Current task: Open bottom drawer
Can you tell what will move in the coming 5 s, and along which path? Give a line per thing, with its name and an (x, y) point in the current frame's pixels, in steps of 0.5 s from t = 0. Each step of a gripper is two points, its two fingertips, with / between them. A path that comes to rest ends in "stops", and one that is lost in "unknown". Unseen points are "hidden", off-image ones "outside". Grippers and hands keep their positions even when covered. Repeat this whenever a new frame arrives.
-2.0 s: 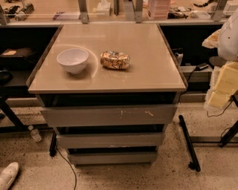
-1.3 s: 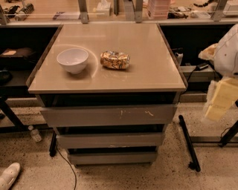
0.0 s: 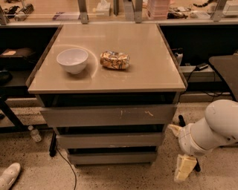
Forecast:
white robot gripper with yellow fingers: (168, 126)/(177, 180) (167, 127)/(176, 181) (163, 132)/(170, 181) (160, 137)/(163, 181) (158, 141)/(160, 183) (156, 145)/(157, 184) (153, 147)/(153, 184) (151, 148)/(150, 184) (148, 149)/(147, 183) (145, 150)/(143, 183) (142, 149)/(139, 181)

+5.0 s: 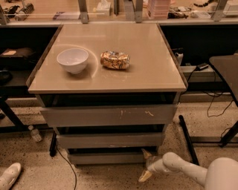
gray wooden drawer: (112, 154) (112, 154) (112, 154) (112, 154) (112, 156) (112, 158) (112, 158) (112, 158) (112, 158) (111, 162) (111, 164)
white robot gripper with yellow fingers: (142, 149)/(139, 181) (142, 148)/(138, 177) (142, 147)/(138, 176) (141, 148)/(137, 168) (139, 151)/(136, 165) (138, 155)/(136, 165) (138, 155)/(136, 165) (137, 155)/(136, 166) (137, 153)/(136, 167) (140, 160)/(140, 171) (141, 166)/(141, 175)

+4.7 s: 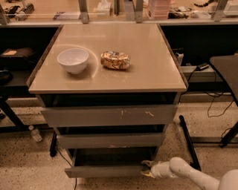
gray wooden drawer: (111, 163) (111, 165) (111, 167) (111, 169) (111, 168) (111, 167) (111, 168) (110, 170) (110, 171) stops
white robot gripper with yellow fingers: (141, 163)/(141, 172) (141, 167)/(141, 177) (142, 172)/(142, 182) (141, 174)/(142, 185) (141, 170)/(141, 188) (140, 169)/(140, 188) (140, 172)/(140, 187) (140, 176)/(140, 187) (140, 179)/(141, 189) (140, 180)/(142, 189) (141, 181)/(142, 189)

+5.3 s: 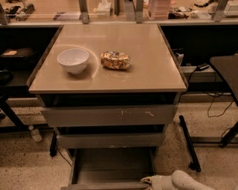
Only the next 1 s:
white robot gripper with yellow fingers: (141, 181)/(142, 189) (141, 178)/(143, 189) (144, 171)/(144, 189)

